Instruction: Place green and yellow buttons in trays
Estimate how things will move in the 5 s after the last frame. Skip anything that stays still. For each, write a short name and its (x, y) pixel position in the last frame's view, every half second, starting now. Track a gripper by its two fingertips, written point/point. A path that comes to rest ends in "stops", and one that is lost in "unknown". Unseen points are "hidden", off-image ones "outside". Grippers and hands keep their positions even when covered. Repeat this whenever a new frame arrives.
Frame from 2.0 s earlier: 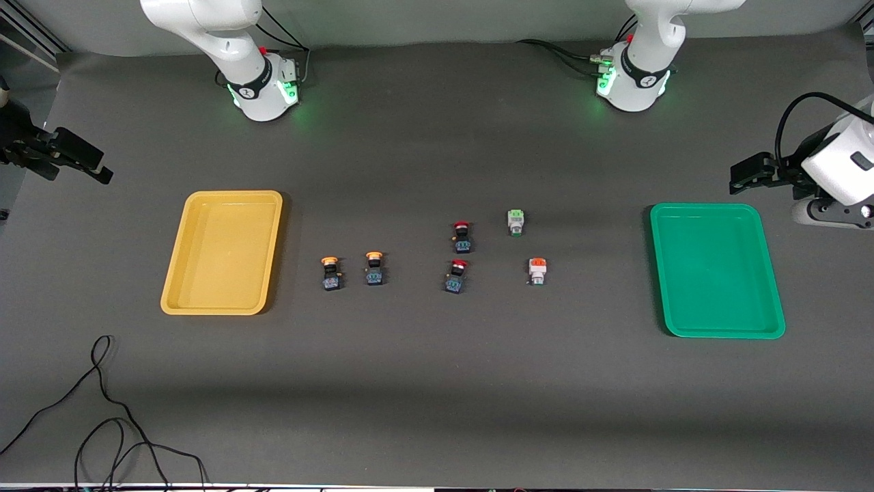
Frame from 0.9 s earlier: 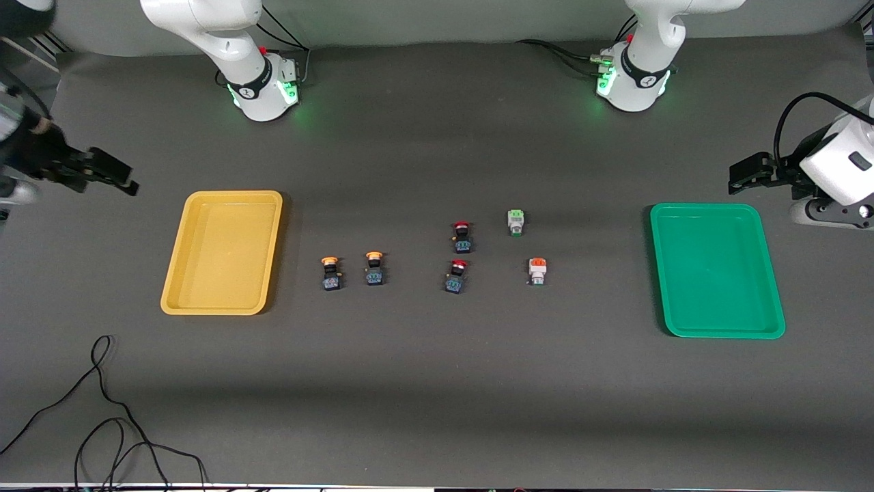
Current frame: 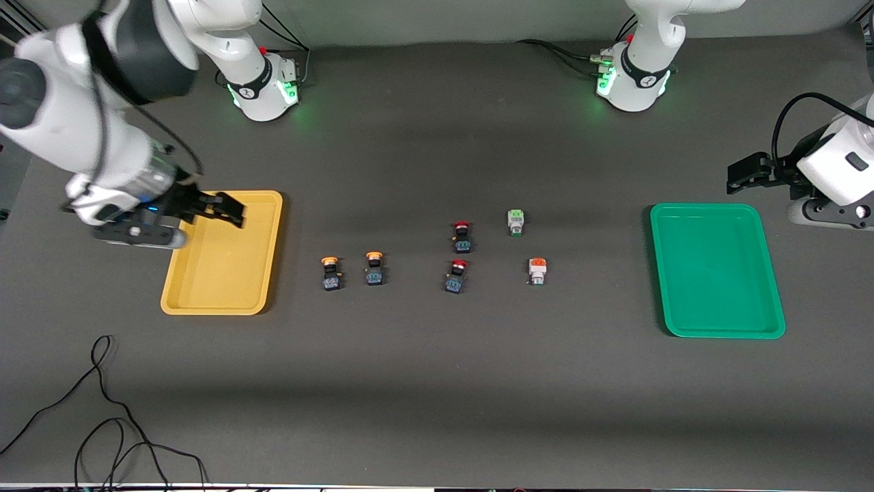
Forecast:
yellow-capped black button: (330, 273) (330, 273) (330, 273) (330, 273) (308, 272) (269, 269) (230, 267) (238, 262) (251, 258) stops
green-topped white button: (515, 221) (515, 221) (515, 221) (515, 221) hidden hidden hidden hidden hidden hidden (708, 261)
robot's left gripper: (731, 189)/(790, 194) (723, 190)/(780, 196) (612, 202)/(664, 203) (530, 184)/(579, 185) (517, 202)/(560, 203) (508, 221)/(545, 223) (502, 222)/(534, 224) (505, 224)/(520, 223) (549, 228)/(567, 225) (697, 242)/(715, 239) (685, 270)/(702, 268)
robot's right gripper: (193, 219)/(238, 222) (262, 247)/(302, 251) (298, 277)/(334, 278) (313, 280)/(346, 281) (322, 285)/(337, 285) (268, 278)/(285, 280) (217, 273)/(234, 273) (236, 270)/(250, 269) (240, 264)/(259, 264) (216, 264)/(252, 263) (233, 258)/(273, 260)

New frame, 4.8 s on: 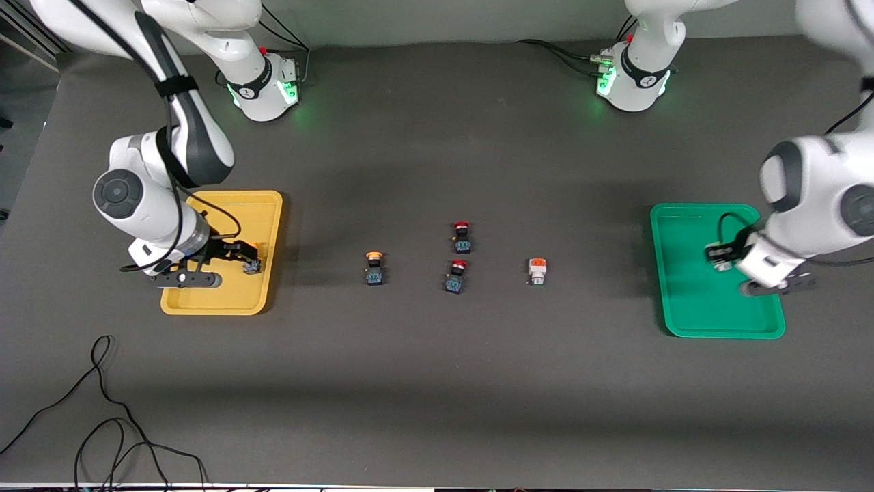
yellow-capped black button: (374, 268) (374, 268) (374, 268) (374, 268) (361, 269) (342, 271) (303, 269) (254, 264) (204, 259) (209, 262) (216, 265)
green-topped white button: (718, 257) (693, 266) stops
orange-topped white button: (537, 271) (537, 271) (537, 271) (537, 271) hidden hidden hidden hidden (778, 250) (751, 258) (731, 264)
robot's left gripper: (709, 259)/(727, 257) (681, 272)/(705, 270) (723, 265)/(769, 262) (590, 265)/(632, 264) (523, 255)/(563, 256) (517, 267)/(552, 268) (526, 271)/(542, 271) (583, 256)/(602, 253) (752, 245)/(773, 242) (723, 261)/(739, 261) (727, 261)/(760, 260)
robot's right gripper: (211, 261)/(249, 261) (283, 258)/(321, 262) (350, 264)/(384, 266) (353, 269)/(386, 270) (364, 274)/(388, 275) (355, 285)/(370, 286) (267, 267)/(284, 268) (182, 263)/(199, 263) (195, 266)/(210, 265) (208, 272)/(223, 271) (177, 271)/(211, 270)

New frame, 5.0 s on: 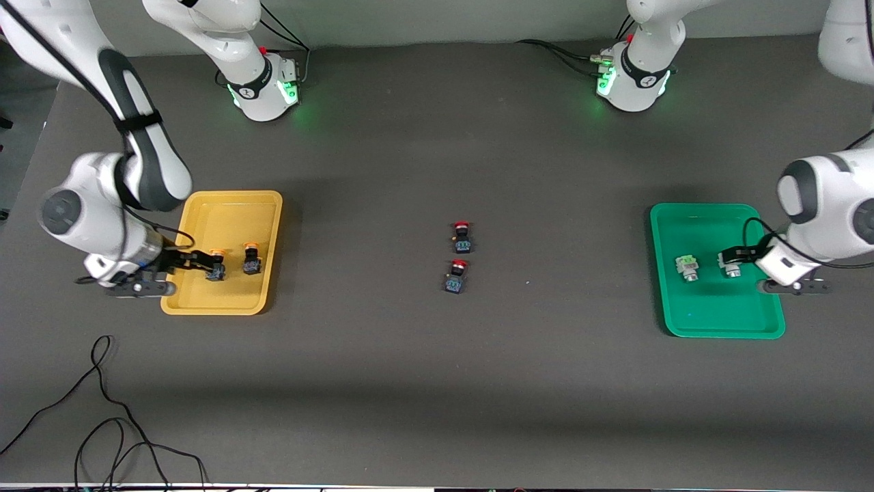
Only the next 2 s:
robot's left gripper: (726, 261)/(759, 260) (800, 231)/(852, 229) (781, 198)/(838, 201) (716, 184)/(774, 192) (721, 180)/(779, 188)
robot's right gripper: (178, 271)/(212, 270) (115, 239)/(161, 238) (46, 185)/(101, 185) (34, 176)/(87, 176) (34, 189)/(86, 189)

